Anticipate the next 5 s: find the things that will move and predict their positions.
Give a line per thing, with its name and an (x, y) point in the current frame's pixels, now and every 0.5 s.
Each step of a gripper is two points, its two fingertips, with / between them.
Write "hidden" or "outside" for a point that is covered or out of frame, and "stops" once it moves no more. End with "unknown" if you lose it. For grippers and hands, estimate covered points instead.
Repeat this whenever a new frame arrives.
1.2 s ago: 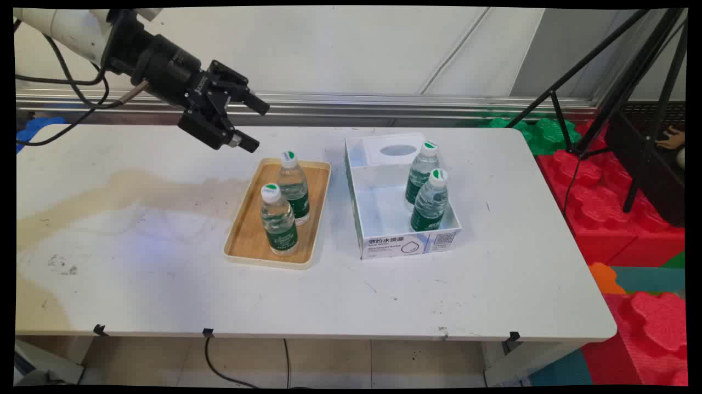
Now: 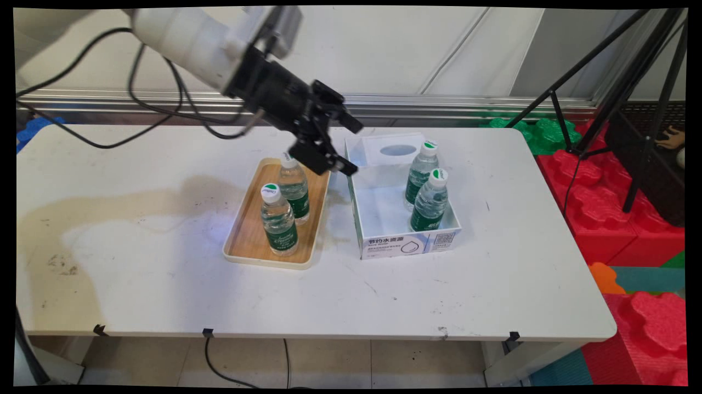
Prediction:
water bottle with green label: (430, 206) (430, 206) (430, 206) (430, 206) (430, 206) (430, 204) (430, 200) (426, 193) (408, 171) (390, 150) (363, 129)
black two-finger gripper: (354, 171)/(360, 128) (387, 190)/(390, 148) (408, 206)/(411, 166) (426, 217)/(427, 179) (438, 220)/(436, 187) (444, 218)/(440, 191) (444, 210)/(441, 187) (441, 200)/(438, 179) (423, 178)/(421, 157) (405, 155)/(404, 134) (377, 133)/(376, 112)

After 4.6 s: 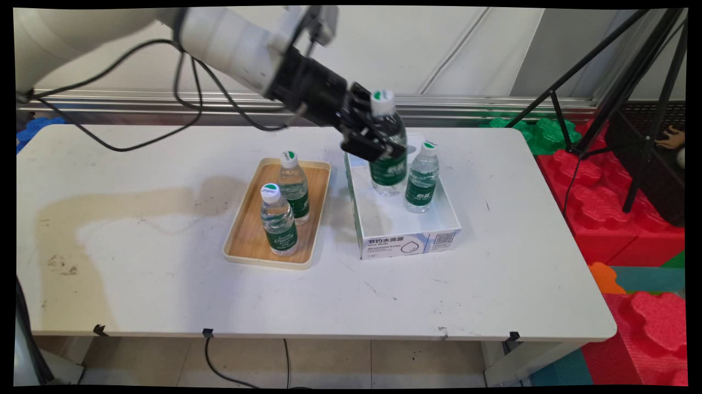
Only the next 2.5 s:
water bottle with green label: (386, 146) (357, 125) (328, 104) (301, 86) (302, 116) (304, 143)
black two-finger gripper: (401, 151)/(400, 129) (371, 129)/(370, 108) (341, 107)/(341, 87) (312, 88)/(312, 70) (313, 120)/(314, 102) (310, 147)/(313, 129)

